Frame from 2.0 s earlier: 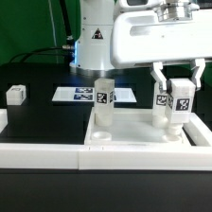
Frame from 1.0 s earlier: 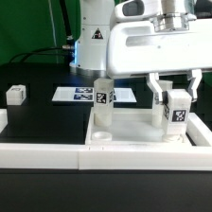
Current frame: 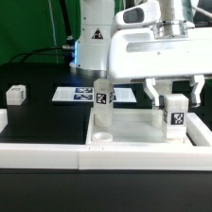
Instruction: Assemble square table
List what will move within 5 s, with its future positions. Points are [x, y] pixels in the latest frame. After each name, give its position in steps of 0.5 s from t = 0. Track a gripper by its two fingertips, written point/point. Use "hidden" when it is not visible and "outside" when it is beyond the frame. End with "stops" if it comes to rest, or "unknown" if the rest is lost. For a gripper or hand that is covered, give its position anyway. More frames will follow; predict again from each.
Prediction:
white table leg: [176, 118] [176, 118] [176, 118] [176, 118] [176, 118] [176, 118] [176, 117] [186, 118] [191, 119] stops
white square tabletop: [136, 129] [136, 129] [136, 129] [136, 129] [136, 129] [136, 129] [139, 129] [149, 129] [151, 130] stops
gripper: [167, 108]/[185, 106] [156, 108]/[196, 106] [156, 108]/[196, 106] [154, 108]/[196, 104] [157, 111]/[199, 105] [154, 117]/[194, 111] [165, 115]/[184, 113] [175, 115]/[193, 117] [180, 114]/[191, 119] [184, 112]/[191, 118] [180, 111]/outside

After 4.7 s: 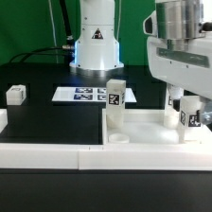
gripper: [182, 111]/[202, 120] [178, 111]/outside [175, 115]/outside [185, 115]/[206, 116] [186, 113]/[200, 117] [185, 112]/[192, 117] [174, 111]/[209, 117] [169, 113]/outside [173, 116]/[206, 116] [179, 115]/[197, 118] [186, 113]/[192, 119]

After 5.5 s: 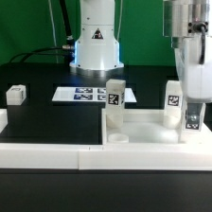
gripper: [190, 111]/[193, 120] [174, 112]/[208, 120] [170, 115]/outside [173, 118]/[208, 120] [181, 119]/[200, 119] [181, 119]/[200, 121] [180, 118]/[198, 121] [180, 118]/[198, 122] [184, 116]/[192, 122] [187, 115]/[188, 120] [187, 116]/[188, 120]

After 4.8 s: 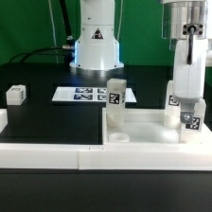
gripper: [188, 115]/[188, 120] [184, 110]/[197, 121] [183, 108]/[202, 119] [175, 86]/[195, 91] [175, 86]/[195, 92] [125, 65]/[153, 65] [121, 68]/[157, 68] [63, 68]/[98, 69] [23, 62]/[56, 63] [12, 72]/[44, 72] outside/[20, 86]

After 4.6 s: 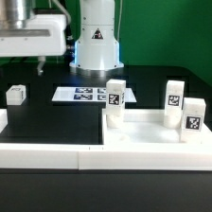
white table leg: [16, 95] [16, 95] [16, 95] [16, 95] [16, 95] [16, 95] [16, 95] [14, 95] [13, 94] [14, 84] [18, 65]
gripper: [5, 76]/[36, 75] outside/[21, 86] outside/[22, 93] [1, 90]/[28, 91] outside/[22, 97] outside/[23, 97] outside/[22, 97] [3, 97]/[16, 97] [3, 97]/[16, 97] [5, 86]/[18, 86] [5, 67]/[19, 68]

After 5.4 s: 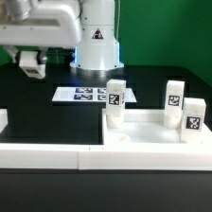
white table leg: [32, 65] [47, 51] [50, 55] [111, 85] [117, 98] [120, 106] [120, 110] [120, 116] [121, 117] [119, 117] [119, 117]
gripper: [22, 62]/[37, 63] [39, 35]/[57, 36] [45, 43]/[63, 44] [102, 67]/[122, 68] [110, 82]/[129, 84] [113, 88]/[132, 90] [112, 92]/[131, 95] [113, 101]/[132, 103] [114, 102]/[133, 105] [103, 101]/[143, 106] [102, 101]/[145, 106]

